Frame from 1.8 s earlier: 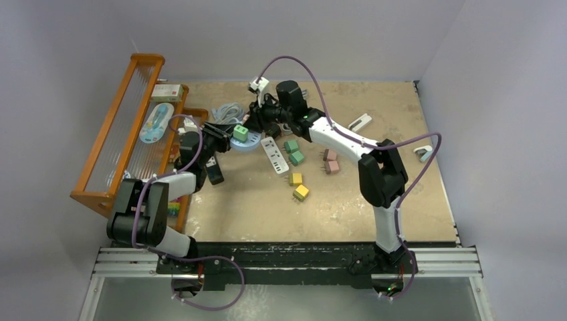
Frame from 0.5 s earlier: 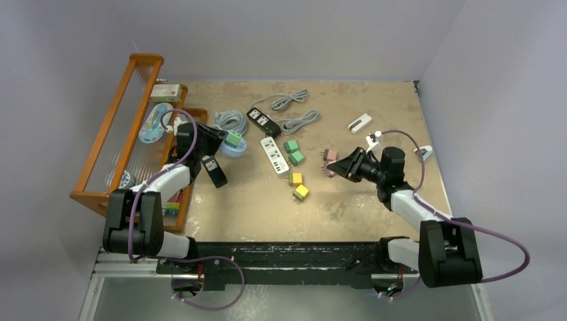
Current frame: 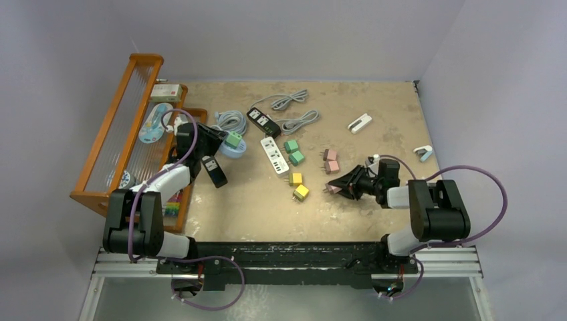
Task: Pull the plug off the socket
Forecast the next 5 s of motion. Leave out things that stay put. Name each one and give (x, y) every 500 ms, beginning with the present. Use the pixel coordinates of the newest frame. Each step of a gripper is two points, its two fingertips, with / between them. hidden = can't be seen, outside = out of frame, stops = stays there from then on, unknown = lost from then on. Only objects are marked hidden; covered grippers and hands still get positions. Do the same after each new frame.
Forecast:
green plug: (233, 139) (235, 140) (237, 141) (238, 141) (238, 141) (238, 141) (238, 141) (243, 140) (278, 94) (306, 112) (312, 137)
robot's right gripper: (329, 182)/(331, 186) (328, 171)/(334, 185) (348, 131)/(361, 143) (265, 106)/(278, 99) (234, 140)/(242, 130) (233, 145)/(240, 135) (235, 142)/(237, 139) (241, 138)/(243, 135) (274, 93)/(277, 89) (304, 109)/(307, 108) (309, 135)/(313, 135)

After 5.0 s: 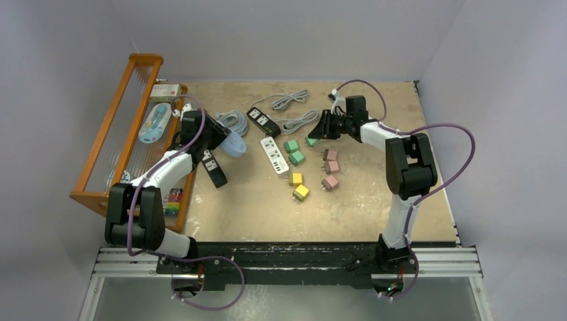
round blue socket: (233, 145) (234, 145) (235, 147) (242, 152) (238, 157) (227, 160) (212, 160) (231, 154) (251, 160) (264, 165) (264, 165)
robot's left gripper: (224, 136)/(229, 131) (224, 136)/(229, 132) (226, 138)/(231, 133) (235, 143)/(240, 139) (237, 151)/(242, 147) (218, 152)/(231, 147) (200, 150)/(214, 146) (225, 143)/(230, 140) (252, 145)/(261, 141) (221, 150)/(243, 146) (196, 119)/(222, 114)
robot's right gripper: (310, 136)/(313, 136) (308, 139)/(313, 140) (307, 138)/(317, 140) (303, 139)/(314, 140) (302, 132)/(312, 133) (305, 124)/(318, 124) (308, 121)/(323, 120) (308, 122)/(323, 121) (308, 122)/(323, 121) (307, 122)/(321, 120) (321, 111)/(343, 108)

